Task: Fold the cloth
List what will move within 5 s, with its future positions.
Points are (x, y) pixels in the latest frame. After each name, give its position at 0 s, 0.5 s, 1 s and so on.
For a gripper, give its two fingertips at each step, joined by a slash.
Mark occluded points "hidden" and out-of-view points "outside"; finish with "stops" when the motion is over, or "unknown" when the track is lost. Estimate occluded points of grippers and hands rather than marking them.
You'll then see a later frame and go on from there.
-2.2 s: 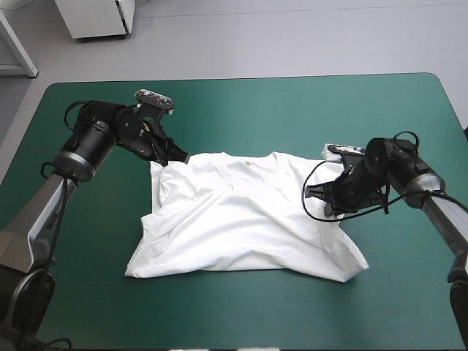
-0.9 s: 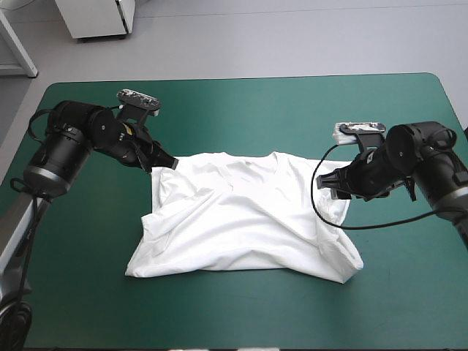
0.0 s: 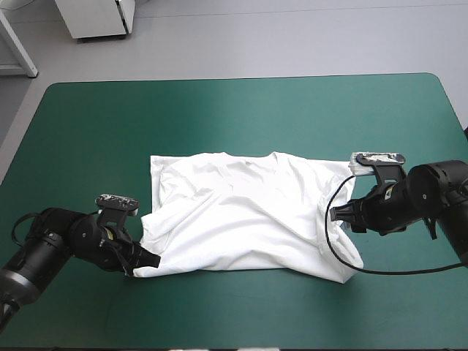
white cloth shirt: (246, 215) (246, 215) (247, 215) (247, 215) (248, 215) (248, 211) (251, 190) (252, 182) (253, 179) (251, 176) (249, 174)
left gripper: (127, 269)/(139, 275) (133, 271)/(144, 277) (140, 271)/(145, 274) (142, 271)/(146, 273) (142, 271)/(146, 273) (142, 252)/(146, 255) (151, 202)/(154, 204) (162, 174)/(165, 176) (171, 163)/(174, 165) (163, 161)/(167, 162) (152, 154)/(167, 155)
right gripper: (350, 228)/(364, 232) (350, 228)/(364, 232) (351, 229)/(367, 232) (346, 256)/(361, 259) (350, 270)/(357, 272) (352, 248)/(357, 249) (350, 200)/(355, 201) (345, 177)/(349, 178) (340, 169)/(344, 169) (336, 166)/(341, 167) (332, 152)/(352, 153)

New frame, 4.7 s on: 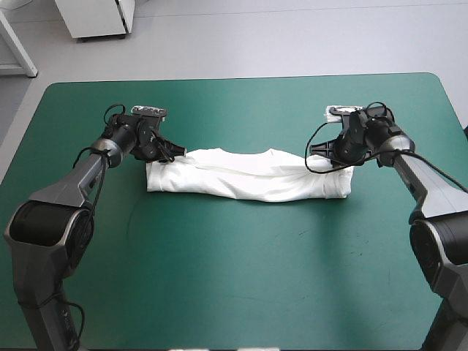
white cloth shirt: (249, 174) (249, 174) (249, 174) (249, 174) (249, 174) (249, 174) (249, 174) (248, 174) (246, 172) (240, 160) (234, 151)
left gripper: (159, 160)/(163, 161) (151, 145)/(167, 147) (183, 147)/(195, 150) (212, 159)/(220, 162) (223, 168)/(230, 171) (235, 178)/(239, 180) (237, 179)/(241, 181) (237, 179)/(241, 181) (237, 179)/(241, 181) (237, 179)/(241, 181) (234, 177)/(238, 179)
right gripper: (333, 165)/(339, 166) (337, 147)/(357, 148) (345, 140)/(365, 142) (347, 145)/(368, 149) (346, 156)/(367, 164) (345, 167)/(367, 178) (338, 170)/(348, 183) (332, 172)/(328, 187) (328, 171)/(328, 177) (310, 144)/(311, 149) (289, 127)/(290, 133)

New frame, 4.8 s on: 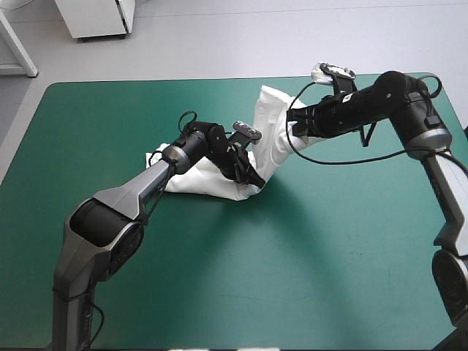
white cloth shirt: (235, 151) (233, 150) (231, 150) (226, 153) (209, 165) (201, 170) stops
left gripper: (237, 179)/(241, 181) (231, 174)/(234, 176) (197, 177)/(200, 180) (140, 192)/(141, 197) (139, 211)/(138, 218) (139, 219)/(137, 227) (139, 218)/(137, 226) (139, 217)/(137, 225) (139, 217)/(137, 225) (139, 215)/(137, 224) (139, 212)/(137, 220)
right gripper: (294, 129)/(295, 135) (284, 126)/(285, 131) (277, 124)/(277, 129) (258, 129)/(260, 135) (199, 154)/(201, 158) (167, 168)/(170, 172) (160, 163)/(167, 169) (174, 149)/(188, 151) (241, 178)/(257, 174) (236, 183)/(253, 180) (237, 184)/(243, 183)

